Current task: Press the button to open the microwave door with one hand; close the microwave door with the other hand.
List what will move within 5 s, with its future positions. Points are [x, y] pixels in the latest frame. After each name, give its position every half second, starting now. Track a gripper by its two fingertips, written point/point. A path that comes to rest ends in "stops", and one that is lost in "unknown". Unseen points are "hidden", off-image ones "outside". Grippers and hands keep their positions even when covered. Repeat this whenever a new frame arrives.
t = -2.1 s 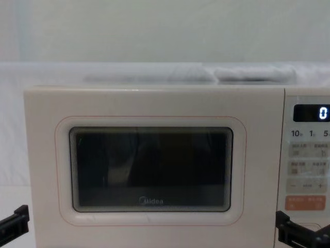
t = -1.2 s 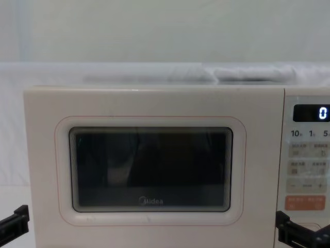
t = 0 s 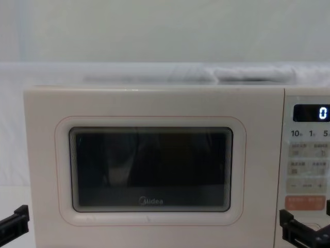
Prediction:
right gripper: [283, 217]/[329, 208] [296, 215]/[319, 210] [303, 215]/[316, 212] [307, 215]/[314, 214] [305, 216]/[312, 215] [303, 217]/[310, 216] [302, 220]/[308, 219] [301, 224]/[307, 223] [301, 229]/[307, 228] [302, 234]/[307, 233] [302, 235]/[308, 235]

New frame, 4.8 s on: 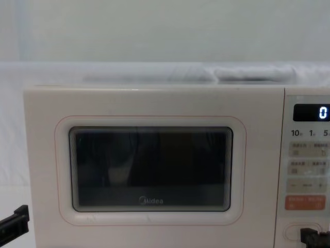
cream microwave door: [154, 168] [154, 168] [153, 168] [155, 170] [135, 176] [88, 179] [23, 176] stops
right gripper: [303, 235]/[309, 235] [300, 236]/[306, 236] [297, 234]/[303, 233] [292, 231]/[298, 231] [291, 231]/[297, 230] [294, 232]/[300, 231] [298, 234]/[304, 234] [310, 222]/[316, 222] [317, 215]/[323, 215] outside outside

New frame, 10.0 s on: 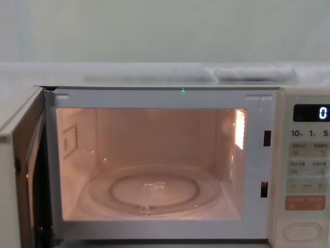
cream microwave door: [24, 176] [24, 176] [24, 176] [24, 176] [24, 176] [25, 176] [123, 180] [156, 178] [159, 176] [160, 174] [159, 171]
left gripper: outside outside outside outside outside outside [45, 145]/[52, 148] [124, 130]/[131, 133] [210, 127]/[218, 129] [216, 126]/[222, 127] [203, 119]/[208, 120]

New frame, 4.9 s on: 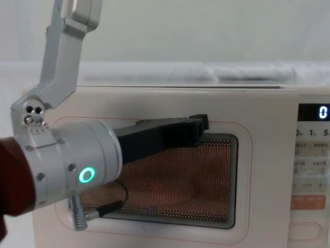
left gripper: [201, 121]/[206, 122] [211, 111]/[217, 112] [208, 106]/[214, 107] [206, 102]/[212, 103] [212, 101]/[219, 102] [183, 125]/[189, 127] [122, 155]/[128, 157] [61, 186]/[68, 187] [6, 214]/[12, 215] outside outside

